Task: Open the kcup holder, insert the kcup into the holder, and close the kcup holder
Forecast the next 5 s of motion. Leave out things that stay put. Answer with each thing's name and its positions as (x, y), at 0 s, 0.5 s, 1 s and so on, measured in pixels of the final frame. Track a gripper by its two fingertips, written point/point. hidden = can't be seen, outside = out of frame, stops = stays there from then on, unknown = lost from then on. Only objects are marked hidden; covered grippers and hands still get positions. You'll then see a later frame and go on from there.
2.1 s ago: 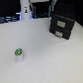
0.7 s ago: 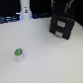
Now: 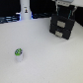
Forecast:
black k-cup holder drawer with silver handle: (63, 22) (63, 22) (63, 22) (63, 22) (63, 22) (62, 23) (62, 25) (61, 28) (60, 30) (60, 32) (59, 33)
robot gripper: (58, 16)/(69, 19) (58, 20)/(68, 23) (57, 24)/(67, 27) (57, 25)/(66, 28) (57, 25)/(65, 28) (57, 27)/(65, 29) (56, 30)/(64, 33) (54, 34)/(63, 38) (52, 37)/(63, 42) (51, 41)/(62, 47) (50, 42)/(61, 49)

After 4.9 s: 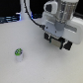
robot gripper: (50, 43)/(61, 49) (49, 40)/(62, 50) (45, 38)/(55, 51) (41, 37)/(48, 54) (36, 39)/(40, 56) (31, 39)/(33, 57) (24, 40)/(24, 58) (20, 45)/(18, 63) (19, 47)/(16, 65) (20, 47)/(18, 64) (20, 47)/(19, 63)

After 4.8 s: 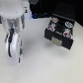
white k-cup with green lid: (19, 55) (19, 55) (19, 55) (21, 49) (25, 40) (35, 24) (44, 15) (50, 13) (57, 12) (60, 12) (61, 16)
robot gripper: (20, 46)/(19, 63) (20, 49)/(19, 63) (19, 52)/(19, 62) (21, 47)/(20, 55) (25, 38)/(24, 46) (34, 21)/(36, 28) (41, 13)/(47, 17) (48, 12)/(54, 16) (54, 11)/(61, 14) (57, 12)/(64, 15) (57, 15)/(65, 18)

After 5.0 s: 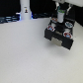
white k-cup with green lid: (61, 16) (60, 19) (60, 21) (61, 23) (60, 25) (60, 27) (60, 27) stops
robot gripper: (57, 15)/(65, 18) (57, 18)/(64, 22) (57, 20)/(64, 23) (58, 21)/(65, 25) (57, 23)/(64, 27) (57, 25)/(65, 28) (56, 23)/(68, 27) (55, 22)/(69, 26) (52, 24)/(67, 28) (49, 30)/(64, 35) (48, 37)/(63, 43)

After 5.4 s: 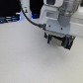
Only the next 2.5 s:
black k-cup holder drawer with silver handle: (60, 33) (60, 32) (61, 30) (61, 28) (62, 25) (63, 22)
robot gripper: (49, 44)/(65, 48) (50, 46)/(64, 47) (52, 45)/(65, 43) (55, 40)/(66, 38) (57, 34)/(66, 32) (59, 28)/(67, 26)

